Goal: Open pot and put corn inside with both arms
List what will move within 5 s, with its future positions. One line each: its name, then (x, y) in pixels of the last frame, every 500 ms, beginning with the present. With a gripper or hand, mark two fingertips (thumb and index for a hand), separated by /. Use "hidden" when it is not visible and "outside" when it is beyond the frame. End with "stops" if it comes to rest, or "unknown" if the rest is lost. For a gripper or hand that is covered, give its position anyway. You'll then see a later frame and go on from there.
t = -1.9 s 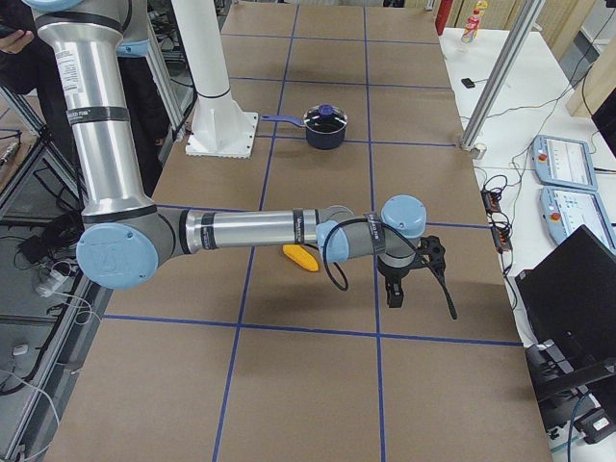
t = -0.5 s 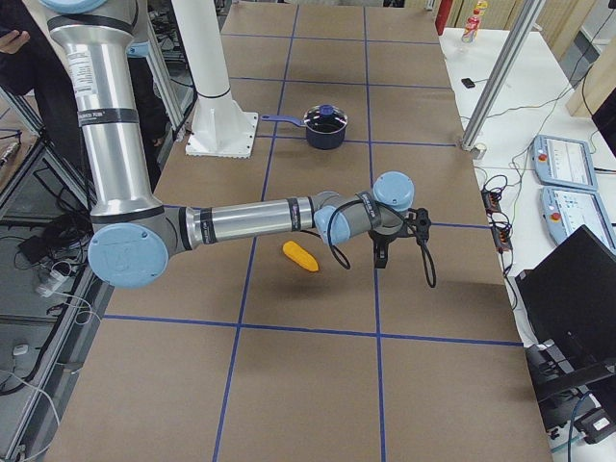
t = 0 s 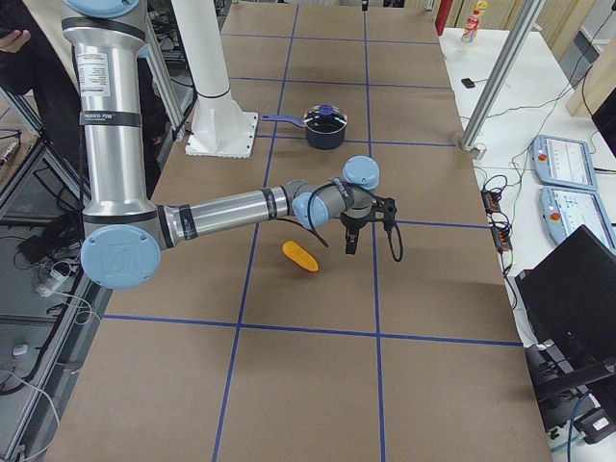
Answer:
bystander's hand: (19, 31)/(30, 34) (17, 32)/(28, 35) (12, 39)/(22, 41) (8, 45)/(17, 47) (5, 48)/(14, 50) (3, 50)/(10, 52) (18, 40)/(26, 42) (34, 28)/(43, 30) (43, 19)/(40, 20) (50, 12)/(39, 13) (54, 12)/(45, 10)
robot's left gripper: (365, 6)/(364, 10) (363, 18)/(364, 23) (355, 43)/(356, 51) (354, 61)/(355, 69) (349, 71)/(351, 80) (342, 79)/(343, 89) (335, 90)/(335, 102) (334, 95)/(333, 107) (334, 98)/(334, 110) (332, 101)/(331, 114) (329, 104)/(328, 116)
robot's right gripper: (354, 224)/(352, 250) (335, 232)/(329, 258) (327, 247)/(317, 272) (325, 252)/(313, 275) (323, 242)/(310, 263) (316, 244)/(303, 265) (312, 243)/(300, 264) (312, 242)/(300, 263) (310, 247)/(301, 262) (309, 250)/(304, 259) (309, 247)/(304, 256)

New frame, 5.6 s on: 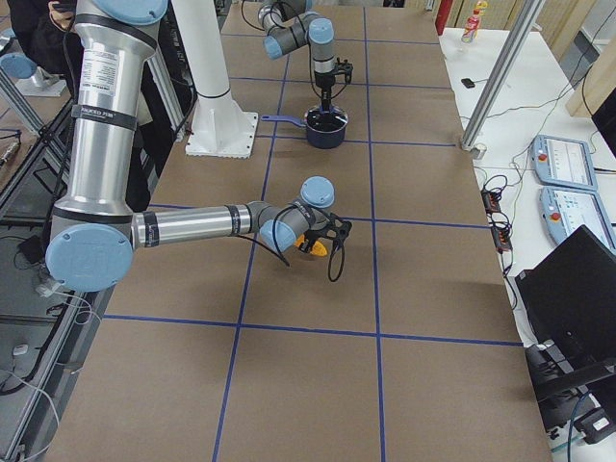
yellow corn cob: (310, 244) (322, 226) (333, 208) (341, 187) (337, 152) (333, 120) (327, 115) (325, 112) (323, 115) (323, 119) (324, 125)
glass lid with blue knob: (326, 116) (332, 99) (338, 83) (347, 70) (349, 63) (350, 56) (344, 54) stops
bystander's hand: (58, 13)/(51, 8) (56, 15)/(45, 12) (54, 17)/(40, 16) (56, 19)/(40, 17) (58, 20)/(41, 18) (60, 21)/(43, 19) (64, 21)/(47, 17) (66, 21)/(49, 17) (64, 21)/(47, 17) stops
robot's left gripper: (329, 106)/(328, 117) (329, 99)/(328, 108) (342, 72)/(339, 80) (353, 56)/(349, 63) (352, 47)/(348, 54) (350, 45)/(345, 52) (344, 44)/(340, 50) (343, 45)/(339, 51) (344, 42)/(338, 51) (343, 41)/(336, 49) (341, 38)/(335, 45)
robot's right gripper: (314, 240)/(309, 249) (323, 230)/(318, 239) (338, 205)/(332, 213) (347, 170)/(341, 177) (345, 135)/(340, 141) (338, 115)/(334, 121) (332, 111)/(328, 117) (331, 109)/(326, 115) (328, 111)/(324, 117) (329, 116)/(325, 121) (334, 109)/(325, 121)

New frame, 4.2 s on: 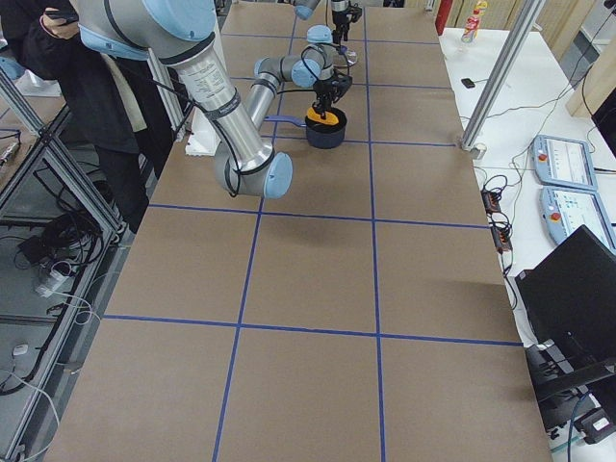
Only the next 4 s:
yellow corn cob: (322, 116) (324, 122) (325, 127) stops
robot's left gripper: (344, 42)/(338, 50) (342, 40)/(335, 47) (341, 37)/(335, 44) (344, 30)/(338, 36) (350, 14)/(343, 20) (356, 1)/(349, 8) outside/(352, 1) outside outside
robot's right gripper: (328, 113)/(323, 119) (330, 116)/(326, 122) (344, 105)/(334, 121) (385, 127)/(382, 147) (405, 170)/(408, 192) (403, 214)/(407, 242) (393, 260)/(397, 292) (375, 278)/(378, 312) (374, 276)/(377, 310)

